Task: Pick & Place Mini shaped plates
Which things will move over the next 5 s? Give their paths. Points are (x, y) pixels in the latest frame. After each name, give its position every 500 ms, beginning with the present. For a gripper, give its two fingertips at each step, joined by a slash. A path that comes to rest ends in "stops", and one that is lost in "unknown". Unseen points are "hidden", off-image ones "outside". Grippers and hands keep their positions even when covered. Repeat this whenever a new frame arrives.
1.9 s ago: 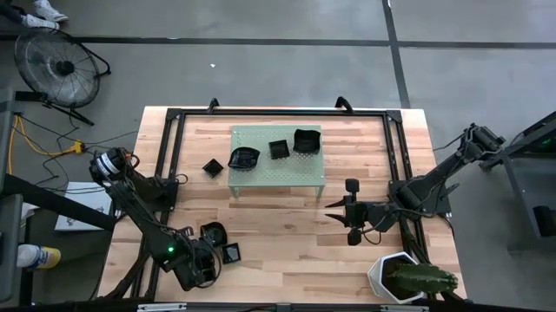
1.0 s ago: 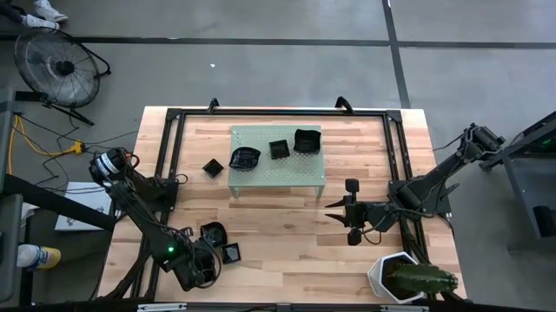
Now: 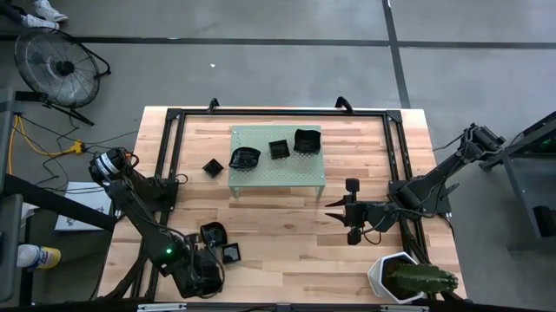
black curved mini dish: hidden hidden (248, 258) (261, 215) (273, 179) (278, 153) (283, 148) stops
robot's left gripper: (206, 268)/(206, 268) (218, 266)/(218, 266) (240, 246)/(240, 246) (247, 209)/(247, 209) (258, 176)/(258, 176) (261, 151)/(261, 151) (267, 146)/(267, 146) (267, 146)/(267, 146) (267, 146)/(267, 146) (269, 144)/(269, 144) (271, 144)/(271, 144)
robot's right gripper: (325, 213)/(325, 207) (325, 213)/(325, 207) (325, 213)/(325, 207) (313, 214)/(313, 208) (297, 204)/(300, 198) (288, 183)/(291, 178) (289, 164)/(292, 160) (288, 162)/(291, 157) (286, 161)/(290, 156) (286, 154)/(290, 150) (286, 151)/(290, 147)

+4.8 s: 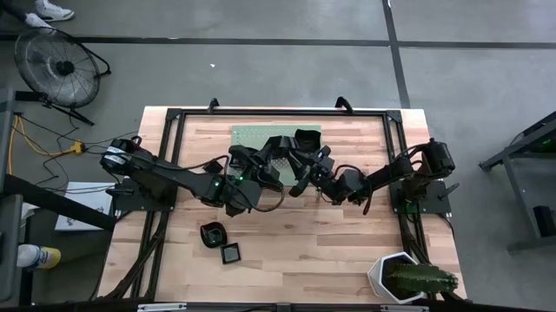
robot's left gripper: (270, 143)/(270, 143) (271, 144)/(271, 144) (271, 144)/(271, 144) (274, 146)/(274, 146) (272, 145)/(272, 145) (273, 145)/(273, 145) (273, 145)/(273, 145) (274, 146)/(274, 146) (276, 147)/(276, 147) (279, 149)/(279, 149) (278, 150)/(282, 157)

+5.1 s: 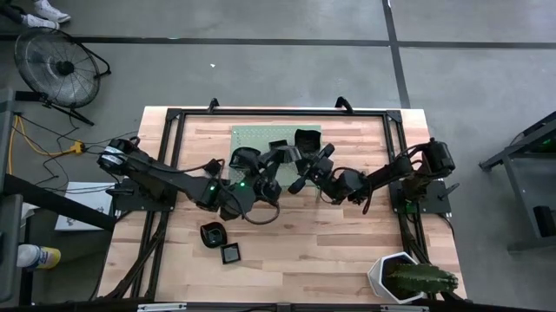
black curved mini dish: (292, 153) (299, 148) (316, 130) (310, 129) (309, 131) (310, 133) (308, 137) stops
robot's left gripper: (275, 150)/(279, 158) (250, 158)/(253, 164) (243, 166)/(247, 172) (233, 165)/(235, 172) (230, 166)/(233, 173) (228, 168)/(231, 176) (228, 169)/(230, 176) (228, 169)/(230, 177) (228, 170)/(230, 177) (222, 165)/(225, 173) (210, 147)/(213, 155)
robot's right gripper: (290, 150)/(290, 150) (297, 144)/(297, 144) (315, 128)/(315, 128) (318, 123)/(318, 123) (316, 133)/(316, 133) (319, 137)/(319, 137) (319, 142)/(319, 142) (317, 143)/(318, 143) (316, 144)/(319, 142) (320, 134)/(322, 132) (343, 125)/(346, 120)

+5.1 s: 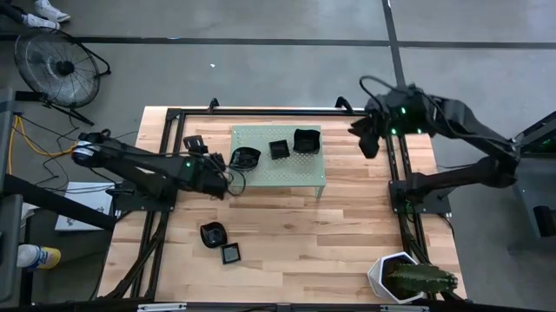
robot's left gripper: (208, 145)/(210, 154) (203, 153)/(204, 163) (198, 144)/(201, 153) (196, 143)/(200, 150) (201, 142)/(204, 148) (202, 156)/(205, 161) (203, 156)/(207, 161) stops
robot's right gripper: (347, 129)/(349, 125) (344, 162)/(346, 158) (341, 183)/(342, 177) (343, 190)/(343, 184) (343, 191)/(343, 185) (342, 189)/(342, 183) (341, 187)/(342, 181) (341, 188)/(342, 181) (342, 188)/(342, 182) (341, 190)/(341, 184) (337, 194)/(338, 188)

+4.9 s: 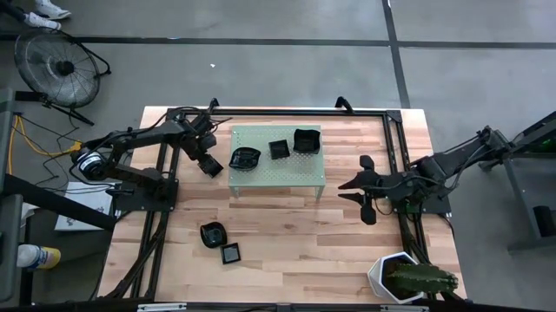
black square mini plate: (213, 168) (213, 168) (213, 168) (214, 167) (210, 163) (206, 158) (205, 147) (213, 131) (231, 126) (252, 131) (266, 136)
robot's left gripper: (205, 158)/(209, 164) (205, 159)/(210, 164) (205, 158)/(210, 164) (207, 160)/(211, 165) (210, 161)/(210, 162) (205, 157)/(205, 157) (199, 142)/(199, 142) (205, 123)/(205, 123) (227, 117)/(227, 117) (248, 122)/(248, 122) (264, 127)/(264, 127)

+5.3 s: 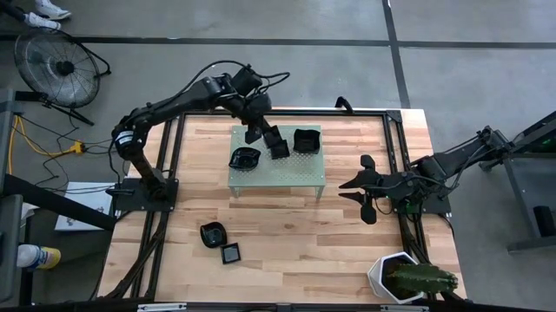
black square mini plate: (272, 137) (276, 144) (278, 146) stops
robot's left gripper: (269, 129)/(269, 129) (274, 138)/(274, 138) (275, 139)/(275, 139) (274, 135)/(275, 139) (266, 127)/(266, 133) (230, 146)/(229, 152) (202, 184)/(202, 191) (199, 205)/(198, 211) (205, 210)/(204, 216) (209, 216)/(208, 222) (210, 218)/(210, 224)

